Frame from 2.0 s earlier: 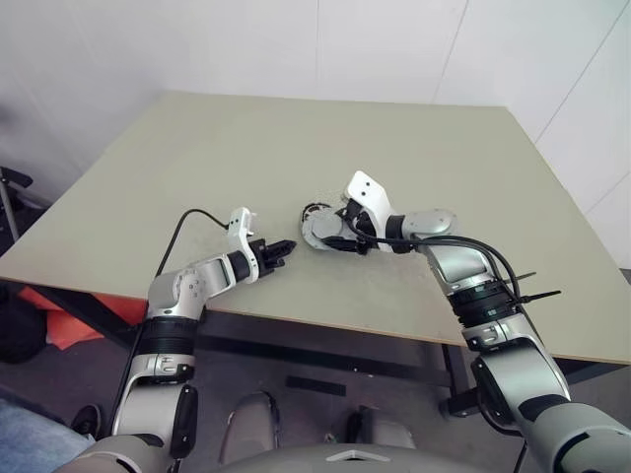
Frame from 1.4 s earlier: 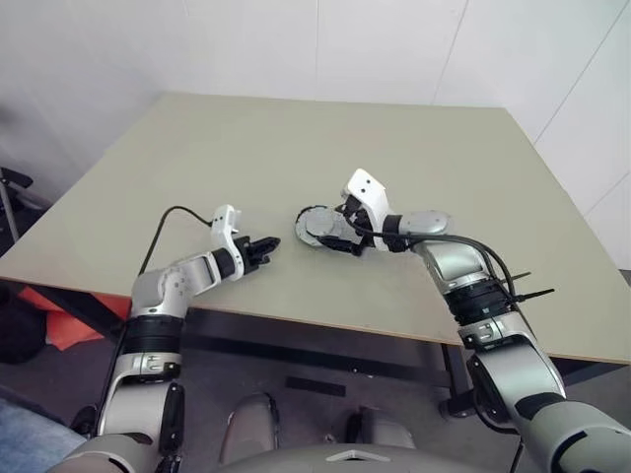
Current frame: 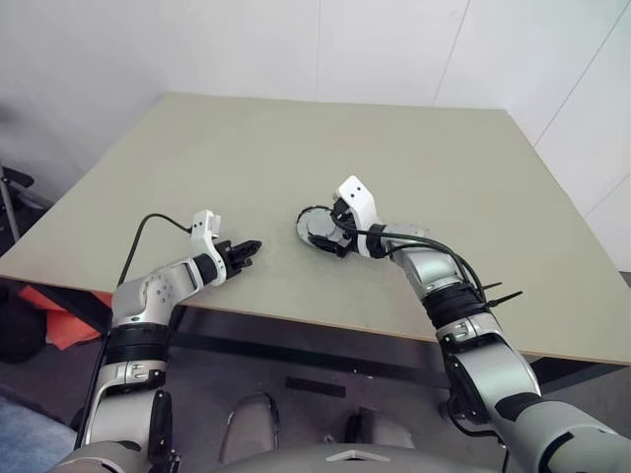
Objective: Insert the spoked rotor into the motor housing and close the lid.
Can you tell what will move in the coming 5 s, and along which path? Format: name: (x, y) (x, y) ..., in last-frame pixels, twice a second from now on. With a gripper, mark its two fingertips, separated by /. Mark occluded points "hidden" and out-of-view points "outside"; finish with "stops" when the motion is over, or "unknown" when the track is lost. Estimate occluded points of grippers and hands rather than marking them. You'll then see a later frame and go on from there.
gray round lid: (318, 226) (315, 224) (310, 225) (307, 223) (306, 220) (305, 221) (303, 221) (303, 220) (287, 228) (285, 235) (284, 234)
gray motor housing: (318, 228) (315, 227) (310, 228) (305, 227) (304, 226) (304, 225) (301, 224) (301, 223) (285, 231) (283, 236) (282, 237)
right gripper: (308, 237)/(329, 211) (306, 233)/(326, 210) (301, 236)/(320, 210) (297, 236)/(316, 210) (298, 231)/(313, 206) (297, 230)/(313, 205) (297, 233)/(314, 207) (296, 231)/(313, 205) (282, 238)/(299, 213) (279, 246)/(295, 220) (281, 253)/(292, 217)

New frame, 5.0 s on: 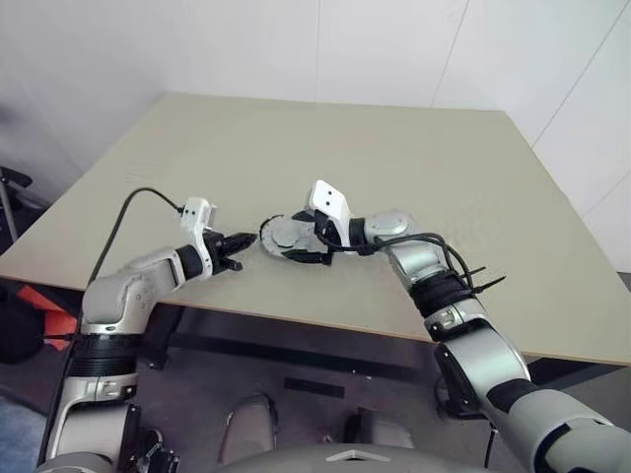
left gripper: (257, 236)/(248, 242) (267, 230)/(252, 217) (281, 237)/(258, 218) (288, 241)/(264, 219) (295, 244)/(270, 220) (290, 238)/(262, 218) (283, 231)/(252, 217) (291, 237)/(262, 221) (294, 241)/(268, 221) (296, 240)/(270, 220) (296, 236)/(275, 223)
right gripper: (281, 253)/(292, 217) (288, 248)/(302, 215) (296, 239)/(312, 208) (304, 230)/(323, 201) (312, 220)/(334, 193) stops

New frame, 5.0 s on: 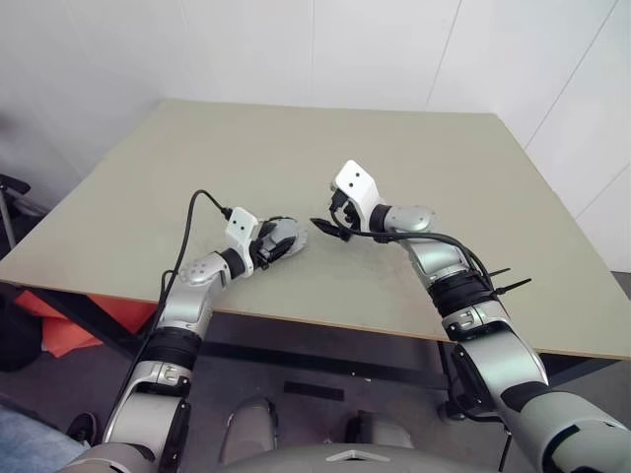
gray round lid: (284, 234) (284, 233) (284, 233) (282, 233) (276, 232) (262, 229) (256, 224) stops
gray motor housing: (282, 237) (282, 237) (282, 237) (281, 237) (275, 236) (262, 233) (256, 228) stops
left gripper: (296, 236)/(275, 223) (300, 237)/(275, 221) (300, 237)/(274, 220) (297, 235)/(272, 221) (290, 232)/(265, 220) (276, 224)/(250, 218) (266, 215)/(242, 211) (265, 211)/(241, 208) (267, 210)/(242, 206) (272, 211)/(251, 205) (269, 192)/(249, 190)
right gripper: (310, 219)/(332, 193) (309, 219)/(332, 193) (309, 219)/(331, 194) (309, 220)/(330, 195) (308, 222)/(330, 197) (309, 227)/(328, 202) (310, 231)/(328, 206) (310, 232)/(328, 207) (310, 232)/(328, 207) (309, 231)/(328, 206) (298, 228)/(319, 203)

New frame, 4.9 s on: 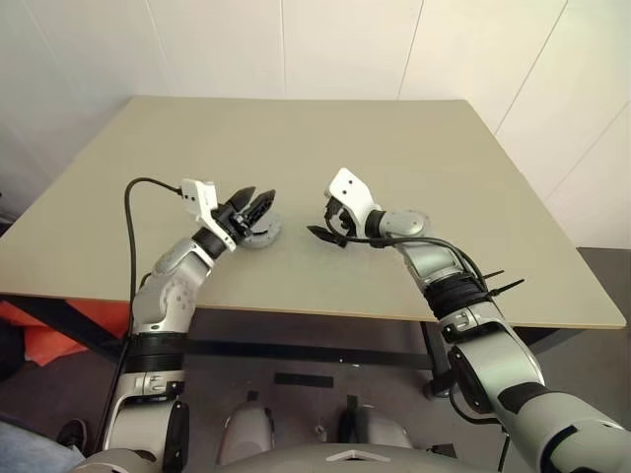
gray round lid: (258, 224) (254, 225) (254, 225) (254, 225) (253, 225) (252, 223) (258, 221) (264, 220) (281, 219) (294, 219) (308, 221)
gray motor housing: (258, 229) (254, 229) (253, 229) (252, 228) (251, 228) (252, 228) (257, 227) (262, 226) (279, 225) (293, 226) (307, 229)
left gripper: (275, 190)/(255, 187) (246, 200)/(225, 200) (242, 214)/(220, 213) (248, 223)/(226, 221) (249, 225)/(228, 223) (242, 220)/(220, 218) (230, 217)/(209, 216) (229, 221)/(209, 221) (252, 223)/(231, 221) (271, 230)/(252, 227) (293, 243)/(277, 239)
right gripper: (307, 227)/(328, 201) (261, 234)/(283, 208) (245, 239)/(262, 210) (246, 235)/(262, 205) (246, 235)/(263, 204) (253, 231)/(267, 204) (268, 224)/(284, 200) (287, 210)/(306, 190) (299, 201)/(318, 182) (305, 195)/(324, 178) (306, 194)/(325, 176)

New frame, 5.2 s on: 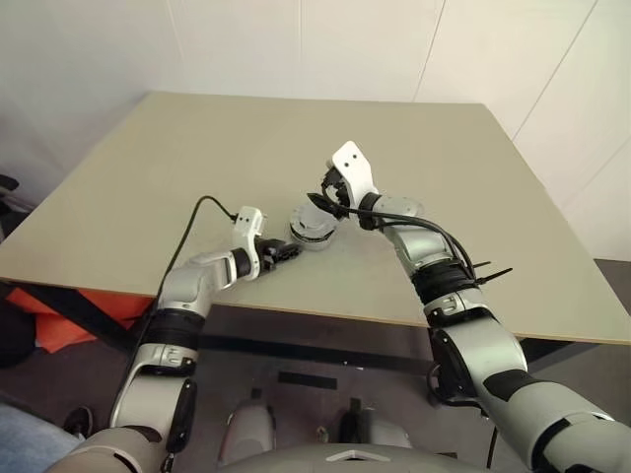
gray round lid: (314, 222) (307, 221) (304, 221) (304, 221) (301, 218) (304, 225) (305, 225) (306, 228) stops
left gripper: (302, 248)/(287, 244) (245, 238)/(227, 236) (256, 245)/(239, 241) (255, 246)/(237, 242) (254, 249)/(236, 245) (255, 252)/(238, 248) (256, 252)/(238, 248) (257, 253)/(238, 249) (257, 254)/(239, 249) (260, 250)/(243, 246) (280, 228)/(262, 228)
right gripper: (307, 193)/(325, 175) (304, 227)/(320, 203) (292, 232)/(310, 205) (293, 228)/(311, 202) (290, 225)/(312, 199) (294, 234)/(314, 208) (295, 234)/(315, 209) (297, 236)/(318, 211) stops

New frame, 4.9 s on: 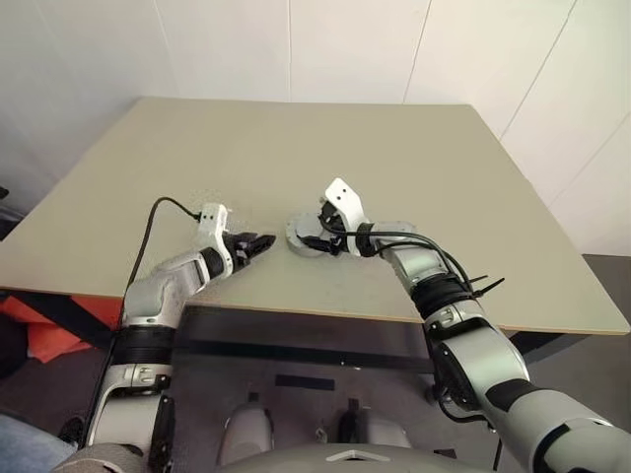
gray round lid: (310, 231) (311, 231) (313, 232) (316, 232) (320, 232) (319, 232) (317, 232) (309, 231) (308, 222) (312, 195) (312, 178)
gray motor housing: (310, 236) (311, 237) (313, 237) (316, 238) (320, 238) (319, 238) (317, 237) (309, 237) (308, 228) (312, 201) (312, 183)
left gripper: (276, 236)/(258, 235) (296, 224)/(282, 226) (317, 220)/(308, 224) (318, 223)/(309, 229) (319, 226)/(311, 234) (316, 226)/(309, 235) (313, 225)/(306, 235) (304, 221)/(298, 231) (297, 218)/(291, 229) (281, 215)/(277, 228) (263, 207)/(258, 221)
right gripper: (300, 239)/(320, 214) (301, 239)/(322, 214) (303, 239)/(322, 215) (321, 225)/(336, 212) (340, 211)/(349, 208) (345, 218)/(361, 227) (317, 223)/(338, 239) (302, 221)/(324, 240) (297, 212)/(318, 232) (307, 184)/(321, 205) (312, 165)/(321, 188)

